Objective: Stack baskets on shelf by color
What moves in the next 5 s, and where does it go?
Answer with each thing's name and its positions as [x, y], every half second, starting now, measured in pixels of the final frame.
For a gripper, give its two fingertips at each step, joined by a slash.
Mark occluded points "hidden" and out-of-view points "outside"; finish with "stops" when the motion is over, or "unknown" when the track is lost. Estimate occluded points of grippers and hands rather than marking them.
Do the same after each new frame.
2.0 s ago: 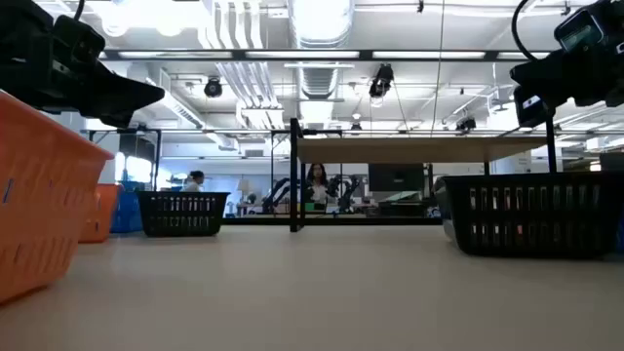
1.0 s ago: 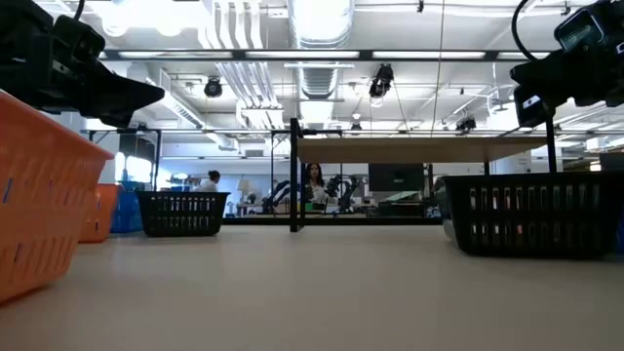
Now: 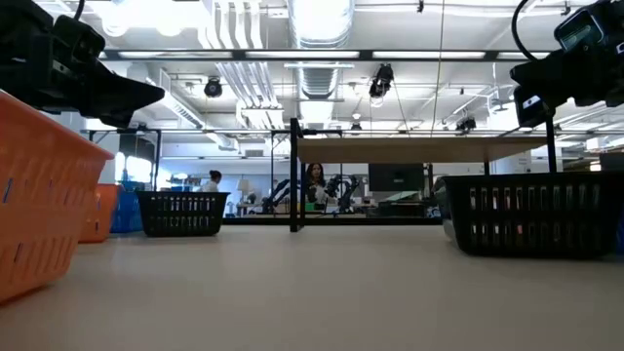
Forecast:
robot's right gripper: [516, 86]/[516, 86] [516, 86]/[516, 86] [516, 86]/[516, 86] [516, 86]/[516, 86] [516, 86]/[516, 86] [516, 86]/[516, 86] [516, 86]/[516, 86] [516, 86]/[516, 86] [515, 81]/[515, 81] [522, 8]/[522, 8] [479, 14]/[479, 14]

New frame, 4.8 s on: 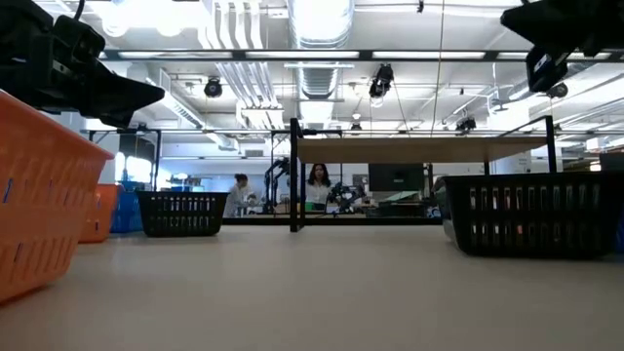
black plastic basket: [530, 214] [530, 215] [530, 215] [530, 215] [471, 183] [434, 116] [436, 90] [485, 121] stops
robot's right gripper: [498, 32]/[498, 32] [458, 14]/[457, 17] [514, 81]/[485, 102] [552, 184]/[533, 187] [469, 130]/[468, 130] outside [448, 94]/[448, 94] [496, 110]/[495, 109] [497, 81]/[495, 82] [504, 98]/[505, 101] [529, 173]/[542, 175]

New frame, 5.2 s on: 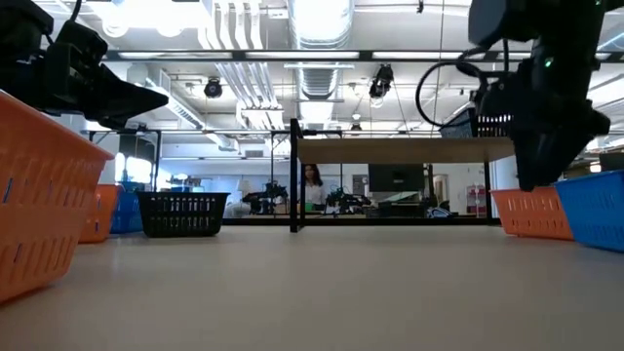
orange plastic basket: [540, 214] [520, 202] [382, 58] [409, 109] [416, 116] [421, 122] stops
blue plastic basket: [599, 211] [599, 211] [599, 211] [599, 211] [599, 211] [599, 211] [599, 211] [599, 211] [567, 190] [406, 87] [325, 47]
robot's right gripper: [530, 188]/[544, 189] [517, 193]/[517, 193] [405, 24]/[405, 24] [425, 101]/[425, 101] [431, 112]/[429, 113] [424, 75]/[422, 79] [505, 101]/[508, 104] [563, 151]/[601, 162] [571, 222]/[592, 225] [421, 82]/[421, 82] [324, 51]/[324, 51]

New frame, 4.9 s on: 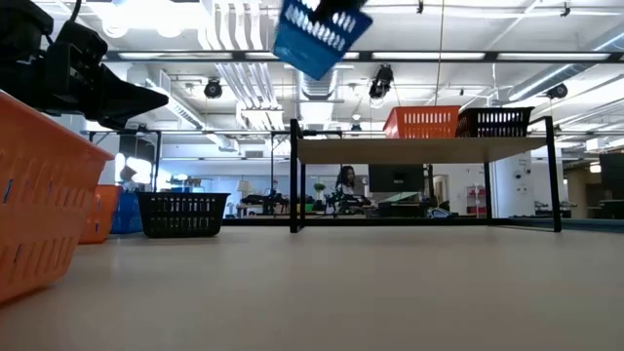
blue plastic basket: [319, 34] [350, 98] [341, 123] stops
robot's right gripper: [315, 28]/[315, 28] [343, 95]/[343, 95] [337, 120]/[337, 119] [369, 84]/[368, 87] [422, 104]/[421, 105] [427, 119]/[427, 119] [418, 117]/[418, 117] [414, 103]/[412, 103] [343, 100]/[342, 101] [329, 114]/[329, 114] [325, 116]/[325, 116]

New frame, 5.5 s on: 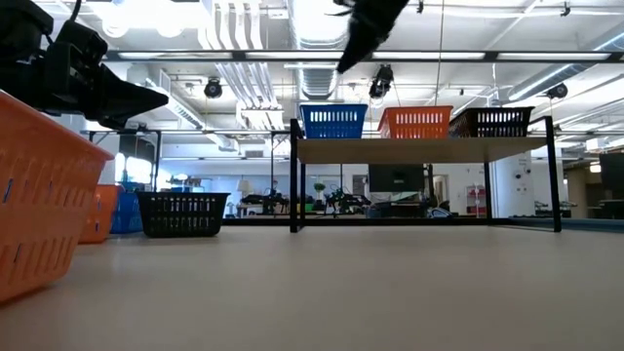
robot's right gripper: [343, 71]/[343, 71] [412, 93]/[412, 94] [422, 118]/[422, 119] [408, 96]/[408, 98] [417, 111]/[417, 112] [417, 110]/[417, 113] [420, 117]/[419, 117] [411, 112]/[411, 112] [414, 109]/[412, 109] [480, 90]/[476, 91] [495, 108]/[492, 107]

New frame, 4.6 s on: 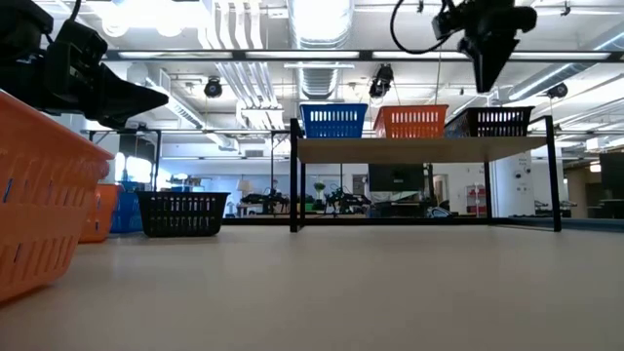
robot's left gripper: [164, 104]/[164, 104] [164, 104]/[164, 104] [164, 104]/[164, 104] [164, 104]/[164, 104] [164, 104]/[164, 104] [164, 104]/[164, 104] [164, 104]/[164, 104] [165, 62]/[165, 61] [178, 107]/[178, 107] [120, 156]/[114, 159] [130, 188]/[121, 192]
robot's right gripper: [484, 91]/[480, 92] [497, 110]/[493, 109] [487, 114]/[487, 114] [487, 113]/[486, 113] [474, 84]/[475, 83] [426, 73]/[427, 74] [369, 167]/[369, 168] [379, 170]/[380, 171] [389, 172]/[390, 172] [397, 186]/[398, 186] [403, 199]/[404, 198]

